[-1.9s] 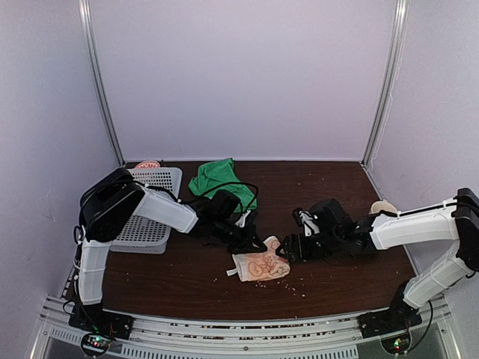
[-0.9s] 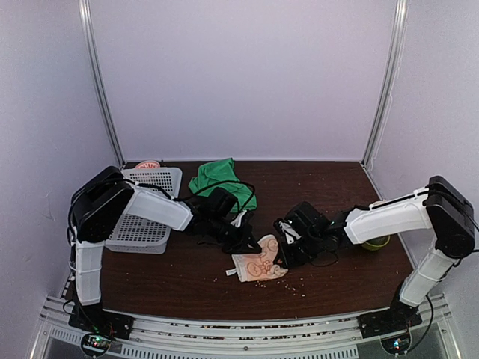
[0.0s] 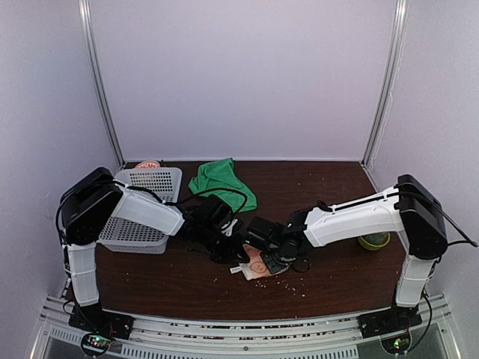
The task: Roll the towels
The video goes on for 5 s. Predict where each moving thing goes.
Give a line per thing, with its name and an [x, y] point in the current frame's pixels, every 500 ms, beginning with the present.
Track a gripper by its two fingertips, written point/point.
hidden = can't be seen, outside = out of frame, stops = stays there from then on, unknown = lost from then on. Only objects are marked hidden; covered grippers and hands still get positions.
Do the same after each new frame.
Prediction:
left gripper: [249, 261]/[249, 258] [236, 252]/[235, 249] [230, 215]/[228, 213] [219, 202]/[217, 199] [219, 203]/[218, 201] [226, 211]/[224, 209] [246, 219]/[244, 217] [262, 228]/[260, 225] [263, 241]/[262, 238] [259, 248]/[258, 246] [258, 250]/[257, 248]
right gripper: [271, 271]/[265, 260] [268, 274]/[262, 263] [266, 278]/[263, 268] [264, 284]/[261, 273] [264, 285]/[261, 273] [266, 288]/[261, 277] [268, 289]/[261, 280] [270, 290]/[263, 281] [272, 291]/[263, 282] [269, 291]/[256, 278] [273, 279]/[272, 265]

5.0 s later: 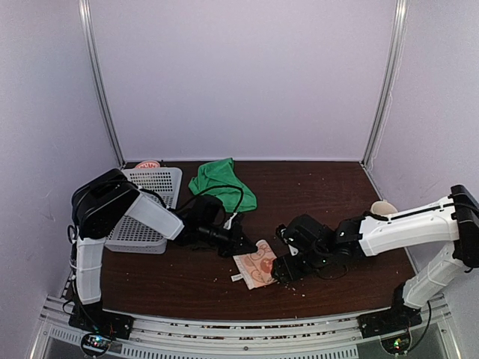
orange patterned towel: [258, 266] [258, 266] [255, 266] [259, 263] [263, 259] [268, 262] [272, 266] stops
left gripper: [257, 250]/[257, 248] [257, 250]/[257, 248] [254, 250]/[253, 248] [252, 245]/[251, 243] [250, 241]/[250, 239] [261, 241]/[259, 239] [272, 247]/[270, 245] [270, 251]/[269, 249] [269, 252]/[267, 250] [266, 255]/[265, 253] [264, 257]/[263, 255]
right gripper: [273, 277]/[274, 264] [263, 266]/[271, 254] [265, 267]/[269, 258] [266, 276]/[268, 266] [268, 286]/[266, 275] [270, 293]/[267, 282] [275, 298]/[268, 289] [281, 295]/[270, 287] [284, 289]/[272, 274] [285, 271]/[278, 259] [279, 268]/[278, 259]

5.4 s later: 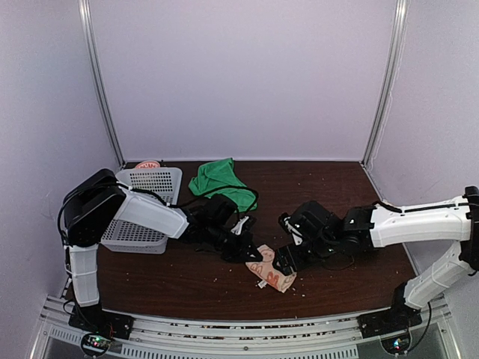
orange patterned towel: [271, 268] [272, 268] [273, 268] [275, 268] [278, 221] [272, 186] [259, 163] [250, 169] [250, 177] [250, 177] [209, 175]
left gripper: [263, 260]/[262, 257] [262, 256]/[261, 253] [261, 253]/[260, 250] [260, 250]/[259, 247] [245, 224]/[243, 221] [234, 194]/[232, 194] [228, 162]/[228, 167] [232, 160]/[228, 165] [244, 168]/[237, 169] [246, 168]/[241, 168] [204, 167]/[201, 166]
right gripper: [274, 266]/[278, 259] [274, 268]/[279, 261] [275, 270]/[280, 264] [275, 272]/[281, 266] [277, 227]/[282, 225] [271, 192]/[276, 193] [259, 169]/[264, 171] [248, 176]/[253, 178] [251, 186]/[256, 186] [246, 187]/[265, 188] [265, 186]/[285, 187]

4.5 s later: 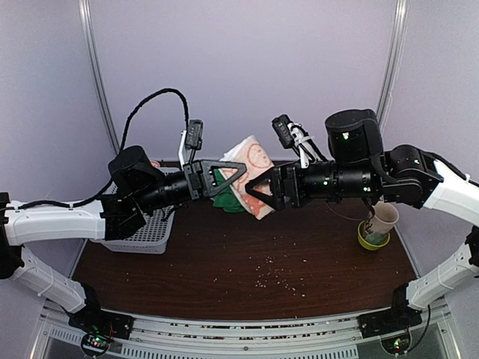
orange patterned towel: [250, 177] [206, 174] [162, 172] [158, 175] [166, 181] [168, 185] [166, 187] [165, 188] stops
white perforated basket: [137, 210] [137, 210] [137, 210] [139, 209] [148, 205] stops
left gripper: [246, 168]/[242, 168] [201, 167]/[198, 166] [155, 166]/[153, 164] [150, 170]/[148, 168] [158, 179]/[157, 176] [160, 189]/[160, 177] [154, 201]/[159, 175] [151, 191]/[157, 167] [157, 179]/[161, 166] [161, 188]/[165, 180] [167, 180]/[171, 172]
right gripper: [245, 187]/[266, 188] [267, 186]/[287, 187] [289, 185]/[308, 187] [293, 182]/[310, 185] [293, 182]/[308, 184] [293, 182]/[308, 184] [292, 182]/[307, 184] [291, 183]/[306, 185] [290, 185]/[304, 187] [290, 188]/[304, 189] [290, 191]/[304, 192]

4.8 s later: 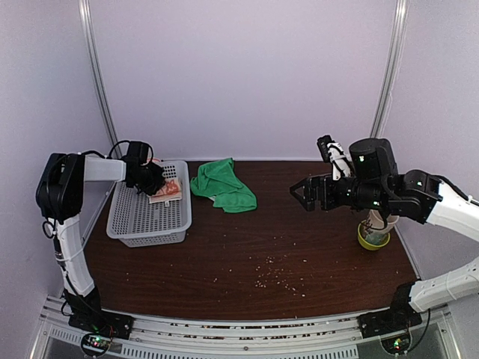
orange patterned towel: [164, 191] [164, 191] [164, 191] [156, 191] [149, 192] [147, 193] [147, 193] [147, 193] [147, 193] hidden hidden
green towel: [222, 187] [222, 187] [222, 187] [222, 187] [222, 187] [222, 187] [222, 187] [222, 187] [239, 196] [259, 211] [279, 230]
white perforated basket: [150, 204] [150, 204] [150, 204] [141, 205] [133, 206] stops
left gripper: [162, 187]/[165, 179] [179, 165]/[183, 159] [202, 191]/[209, 183] [196, 200]/[205, 194] [186, 203]/[195, 198] [190, 197]/[197, 191] [193, 194]/[198, 188] [192, 197]/[197, 190] [191, 190]/[196, 183] [200, 196]/[205, 189] [218, 215]/[224, 206]
right gripper: [290, 189]/[304, 191] [290, 194]/[304, 194] [295, 200]/[306, 199] [289, 202]/[299, 200] [263, 197]/[268, 190] [249, 198]/[251, 190] [245, 200]/[246, 193] [246, 200]/[246, 196] [267, 198]/[267, 195] [281, 209]/[282, 205] [288, 230]/[290, 225]

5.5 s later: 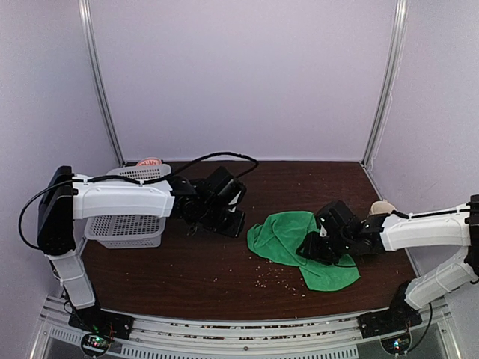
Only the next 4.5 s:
green towel: [302, 251] [306, 241] [313, 224] [315, 223] [311, 235] [308, 246] [298, 257] stops
left gripper: [237, 236]/[244, 224] [230, 229]/[237, 214] [218, 210]/[224, 193] [215, 205]/[213, 186] [217, 209]/[205, 189] [220, 212]/[196, 192] [232, 225]/[216, 208] [275, 255]/[288, 241] [302, 292]/[316, 283] [292, 298]/[306, 291]
right gripper: [296, 253]/[300, 248] [305, 218]/[307, 216] [323, 148]/[325, 149] [314, 133]/[316, 135] [286, 158]/[288, 161] [258, 184]/[260, 186] [258, 197]/[270, 194] [328, 225]/[336, 221] [340, 229]/[347, 224] [347, 227]/[354, 223]

